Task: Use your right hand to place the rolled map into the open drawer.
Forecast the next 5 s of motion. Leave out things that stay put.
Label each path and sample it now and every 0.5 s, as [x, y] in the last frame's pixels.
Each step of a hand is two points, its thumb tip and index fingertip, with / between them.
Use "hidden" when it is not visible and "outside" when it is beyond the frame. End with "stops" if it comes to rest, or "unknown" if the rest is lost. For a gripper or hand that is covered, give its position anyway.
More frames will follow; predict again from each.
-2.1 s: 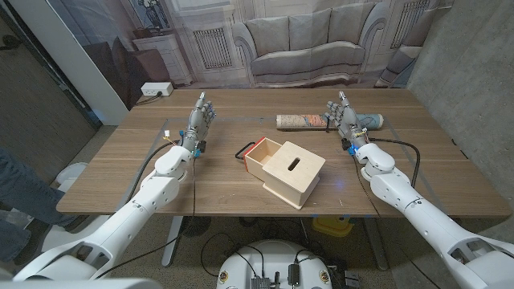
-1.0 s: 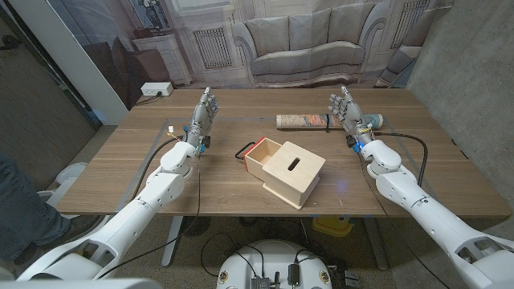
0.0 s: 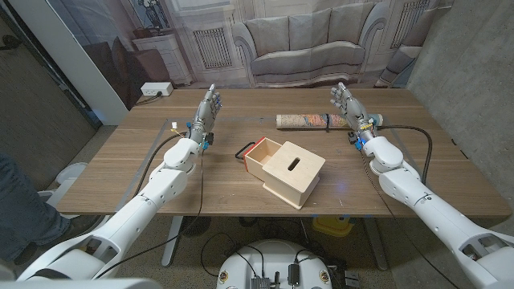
right robot hand: [340, 83]/[333, 88] [337, 83]/[333, 87] [335, 83]/[334, 86] [332, 83]/[334, 85] [327, 86]/[332, 84] [324, 88]/[332, 83] [323, 90]/[332, 83] [322, 92]/[332, 83] [322, 94]/[333, 83] [323, 96]/[334, 83] [319, 100]/[330, 86]

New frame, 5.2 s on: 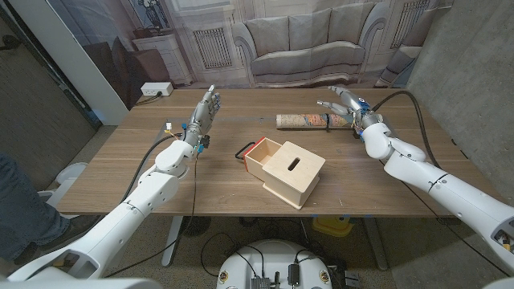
right robot hand: [317, 102]/[328, 88] [317, 107]/[328, 91] [317, 110]/[327, 93] [318, 113]/[328, 95] [320, 115]/[331, 97] [321, 118]/[332, 99] [323, 121]/[333, 102] [324, 123]/[334, 104] [324, 125]/[335, 105] stops

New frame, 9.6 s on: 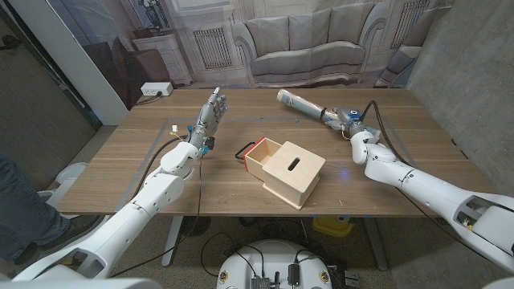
rolled map: [328, 116] [324, 110] [320, 104] [316, 98] [313, 91] [308, 84] [303, 79] [296, 74] [291, 69] [283, 65] [275, 61]
right robot hand: [324, 122]/[333, 109] [321, 117]/[331, 104] [318, 112]/[329, 99] [315, 107]/[326, 94] [311, 102]/[323, 90] [306, 98]/[320, 86] [301, 93]/[317, 83] [294, 88]/[310, 79] [287, 84]/[305, 75] [280, 80]/[297, 72] [271, 76]/[290, 69]

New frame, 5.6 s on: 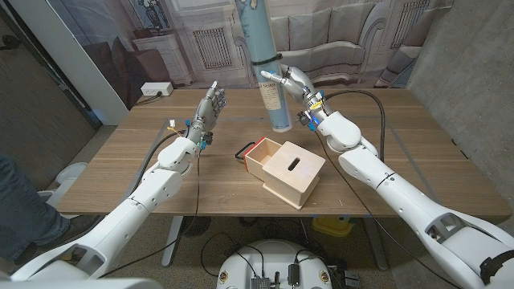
rolled map: [265, 57] [260, 59] [255, 60] [251, 64] [250, 68] [249, 73] [251, 77] [253, 81] [256, 84] [257, 88] [257, 93]
right robot hand: [262, 72]/[280, 66] [257, 74]/[276, 68] [252, 76]/[271, 70] [248, 80]/[267, 73] [246, 85]/[266, 77] [246, 90]/[265, 82] [249, 93]/[267, 86] [251, 96]/[269, 91] [254, 99]/[271, 94] [255, 103]/[271, 97] [254, 109]/[271, 100]

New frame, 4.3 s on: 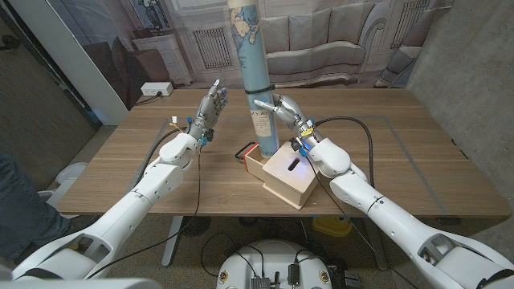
rolled map: [257, 86] [257, 92] [257, 95] [259, 96] [259, 97] [262, 100] [257, 108] [254, 107] [251, 105] [253, 105] [257, 103]
right robot hand: [255, 101]/[271, 96] [255, 107]/[271, 99] [254, 112]/[271, 101] [255, 112]/[272, 102] [256, 114]/[273, 103] [259, 117]/[275, 105] [260, 120]/[268, 107] [262, 120]/[265, 106] [264, 120]/[262, 105] [266, 118]/[263, 102] [269, 114]/[266, 98]

